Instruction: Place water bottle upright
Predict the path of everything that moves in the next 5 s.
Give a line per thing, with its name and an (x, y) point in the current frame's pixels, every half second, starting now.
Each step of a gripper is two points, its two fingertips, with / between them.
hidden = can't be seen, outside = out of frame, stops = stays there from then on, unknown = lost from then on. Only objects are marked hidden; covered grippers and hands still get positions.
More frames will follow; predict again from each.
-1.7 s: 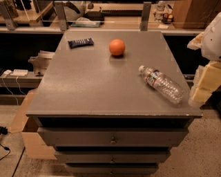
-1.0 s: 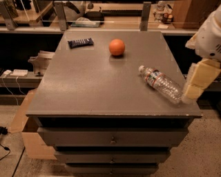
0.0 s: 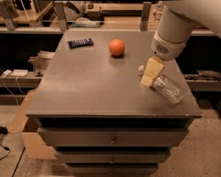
clear plastic water bottle: (162, 85) (162, 85) (162, 85) (162, 85) (162, 85) (162, 85) (161, 83) (159, 80) (158, 75) (155, 70) (152, 65)
robot gripper with yellow fingers: (144, 86)/(164, 50) (142, 85)/(165, 52) (141, 84)/(169, 56) (139, 85)/(171, 59) (137, 87)/(169, 62) (142, 85)/(159, 70) (144, 82)/(155, 71) (144, 77)/(153, 68) (142, 72)/(150, 63) (140, 67)/(147, 58) (138, 62)/(144, 52)

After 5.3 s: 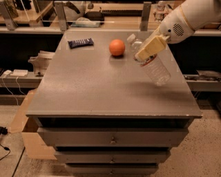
clear plastic water bottle: (150, 61) (149, 60) (148, 58) (147, 57) (145, 58) (144, 58) (146, 59) (148, 61) (150, 63) stops
robot gripper with yellow fingers: (137, 58)/(142, 48) (138, 56)/(142, 46) (138, 54)/(142, 44) (139, 54)/(142, 43) (139, 55)/(142, 43) (140, 56)/(142, 44) (143, 57)/(144, 45) (146, 59)/(147, 47) (148, 62)/(150, 50) stops

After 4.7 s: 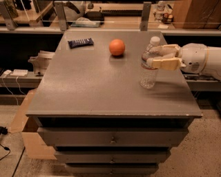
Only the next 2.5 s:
robot gripper with yellow fingers: (148, 62)/(150, 50) (148, 62)/(150, 50) (148, 62)/(150, 50) (147, 62)/(150, 50) (153, 68)/(157, 46) (159, 74)/(163, 42)

